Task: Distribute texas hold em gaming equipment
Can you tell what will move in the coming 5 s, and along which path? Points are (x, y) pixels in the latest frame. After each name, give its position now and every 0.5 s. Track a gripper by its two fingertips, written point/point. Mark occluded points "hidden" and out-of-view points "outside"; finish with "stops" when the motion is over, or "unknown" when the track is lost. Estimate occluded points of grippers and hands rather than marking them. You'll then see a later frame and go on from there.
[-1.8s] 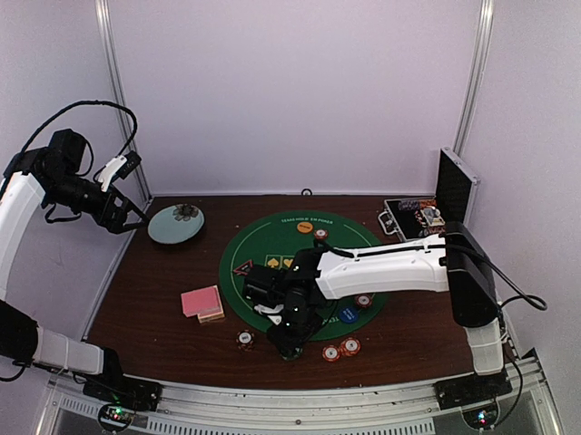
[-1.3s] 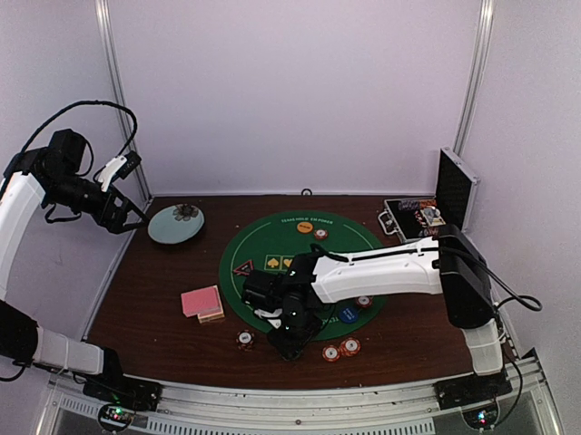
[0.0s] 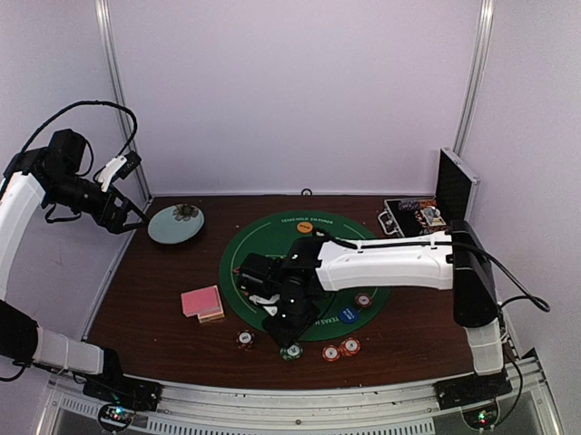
robot's right gripper: (281, 343)/(294, 331) (320, 251)/(334, 246) (334, 239)/(346, 235) (338, 233)/(350, 231) (332, 237)/(346, 236) (328, 234)/(349, 232) (308, 246)/(331, 237) (273, 350)/(297, 326) (279, 365)/(301, 343) (283, 363)/(300, 346) (285, 357)/(297, 345)

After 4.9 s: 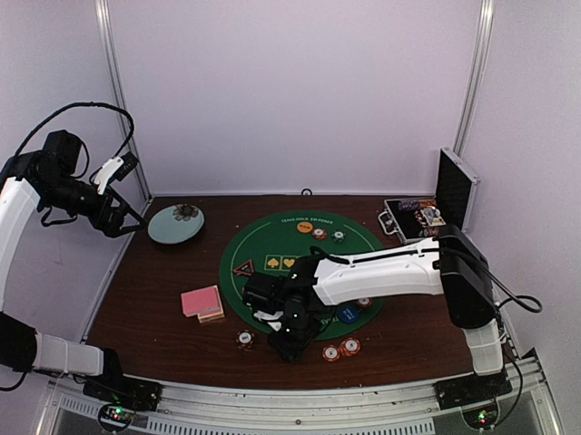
robot's right gripper: (285, 358)/(297, 346) (285, 359)/(299, 344) (286, 357)/(297, 346) (281, 348)/(293, 338) (261, 305)/(273, 297) (261, 300)/(273, 293) (258, 303)/(277, 291) (277, 329)/(298, 312) (278, 356)/(297, 339) (282, 355)/(295, 342) (282, 351)/(294, 340)

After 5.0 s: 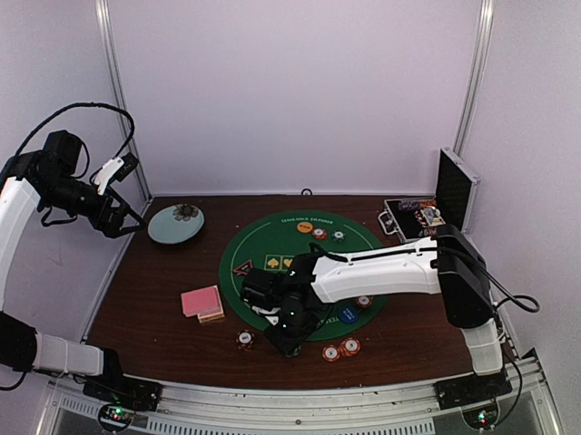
green poker chips: (291, 349) (294, 347) (337, 290) (372, 287) (375, 290) (377, 292) (377, 292) hidden hidden hidden hidden
robot's left gripper: (128, 209)/(145, 226) (128, 209)/(145, 226) (128, 209)/(145, 226) (128, 209)/(145, 226) (128, 209)/(145, 226) (127, 209)/(144, 226) (135, 226)/(150, 241) (142, 237)/(156, 251) stops
robot's right gripper: (282, 351)/(294, 340) (286, 349)/(297, 338) (323, 291)/(336, 285) (370, 283)/(382, 279) (371, 290)/(383, 286) (368, 291)/(387, 285) (292, 278)/(322, 263) (229, 347)/(256, 320) (236, 349)/(259, 325) (240, 352)/(258, 332) (242, 345)/(257, 330)

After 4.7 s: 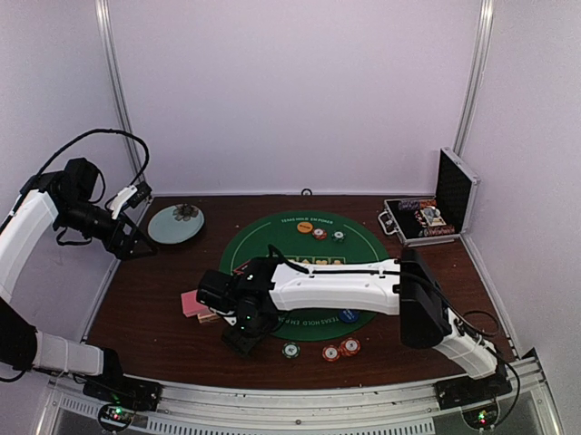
robot's right gripper: (241, 349)/(258, 331) (243, 345)/(256, 331) (243, 343)/(254, 331) (241, 340)/(253, 329) (272, 275)/(285, 267) (331, 233)/(344, 229) (354, 237)/(366, 234) (353, 243)/(365, 240) (350, 242)/(367, 239) (346, 237)/(364, 234) (274, 292)/(300, 274)

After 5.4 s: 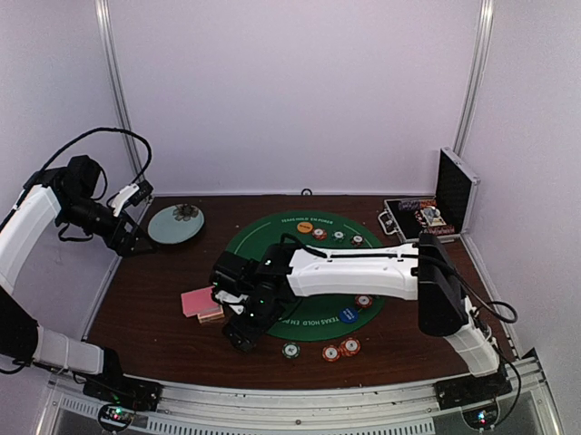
robot's right gripper: (238, 345)/(261, 322) (241, 348)/(258, 329) (243, 347)/(256, 332) (242, 342)/(252, 331) (252, 323)/(263, 314) (257, 308)/(269, 300) (267, 317)/(279, 309) (262, 313)/(274, 305) (261, 318)/(278, 307) (256, 311)/(279, 295) (238, 343)/(261, 323)

